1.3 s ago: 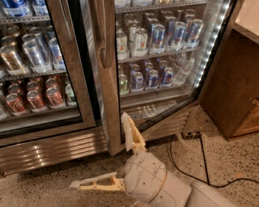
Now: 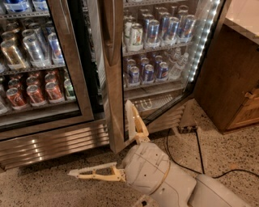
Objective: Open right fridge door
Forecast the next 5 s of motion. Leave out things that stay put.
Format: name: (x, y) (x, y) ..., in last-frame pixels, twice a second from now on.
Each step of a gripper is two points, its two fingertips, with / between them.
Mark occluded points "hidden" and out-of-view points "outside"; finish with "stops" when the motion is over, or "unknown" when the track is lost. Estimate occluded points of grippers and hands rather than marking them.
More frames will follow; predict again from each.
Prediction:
glass fridge door with steel frame: (156, 59) (157, 59) (157, 60) (158, 60) (159, 60) (161, 61) (163, 62) (181, 62) (235, 61) (230, 60) (225, 59)
robot gripper: (129, 101)/(69, 173) (130, 108)/(65, 183) (128, 111)/(62, 188) (124, 113)/(59, 192) (117, 117)/(53, 200) (114, 119)/(49, 204) (114, 120)/(49, 202) (115, 123)/(50, 202) (120, 125)/(54, 200) (132, 115)/(64, 184) (144, 105)/(74, 167)

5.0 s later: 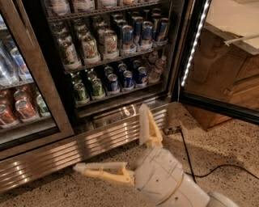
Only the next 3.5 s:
glass fridge door with steel frame: (225, 59) (225, 59) (225, 59) (217, 55) (210, 55) (210, 63) (212, 70) (214, 76)
robot gripper: (144, 105)/(74, 167) (148, 95)/(79, 152) (153, 85)/(83, 137) (176, 63)/(106, 106) (195, 47)/(124, 86) stops

